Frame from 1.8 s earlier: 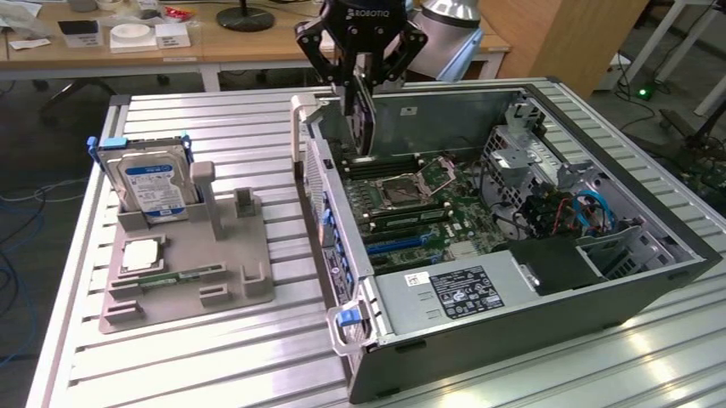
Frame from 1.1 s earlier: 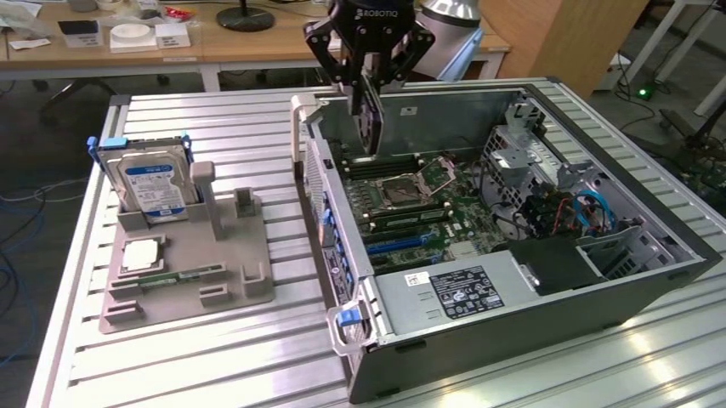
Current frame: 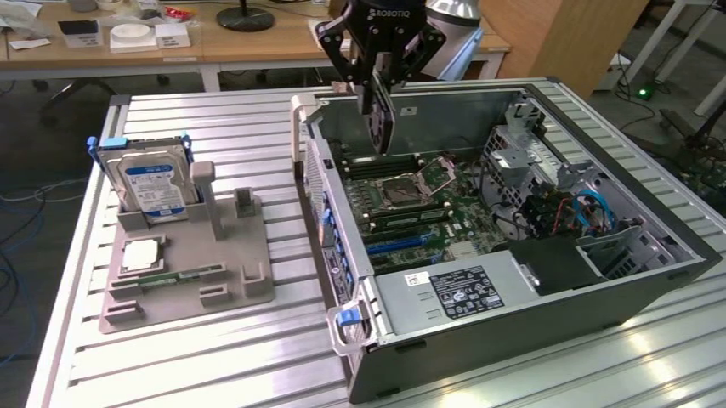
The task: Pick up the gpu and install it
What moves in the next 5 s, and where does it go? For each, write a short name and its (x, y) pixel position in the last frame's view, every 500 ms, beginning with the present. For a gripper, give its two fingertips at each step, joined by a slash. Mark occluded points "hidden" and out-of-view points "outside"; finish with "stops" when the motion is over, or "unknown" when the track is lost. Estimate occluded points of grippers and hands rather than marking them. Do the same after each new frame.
graphics card: (375, 104) (381, 104) (387, 104) (392, 104) (397, 103) (402, 103) (407, 103) (412, 102) (415, 102) (419, 101) (424, 101)
gripper: (378, 110)/(363, 111) (382, 110)/(368, 111) (387, 110)/(373, 110) (392, 109)/(378, 110) (397, 109)/(383, 109) (401, 109)/(387, 109) (407, 108)/(393, 109) (410, 108)/(396, 109) (412, 108)/(399, 108) (417, 107)/(403, 108) (421, 107)/(408, 108)

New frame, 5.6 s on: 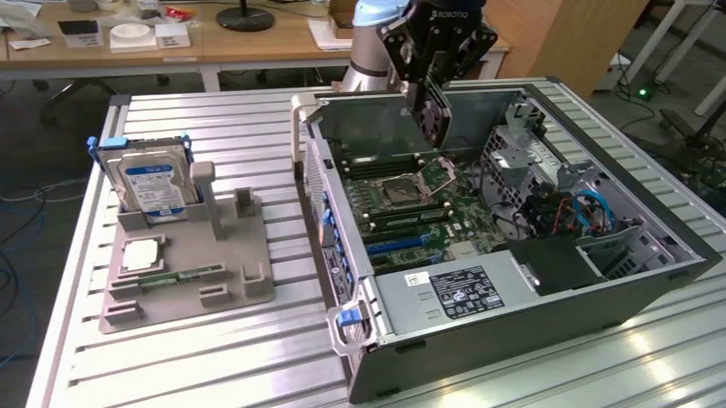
graphics card: (429, 101) (433, 100) (437, 100) (440, 100) (444, 100) (447, 100) stops
gripper: (426, 107)/(413, 107) (430, 106)/(417, 107) (435, 106)/(422, 107) (439, 106)/(426, 107) (442, 106)/(429, 107) (447, 106)/(434, 107) stops

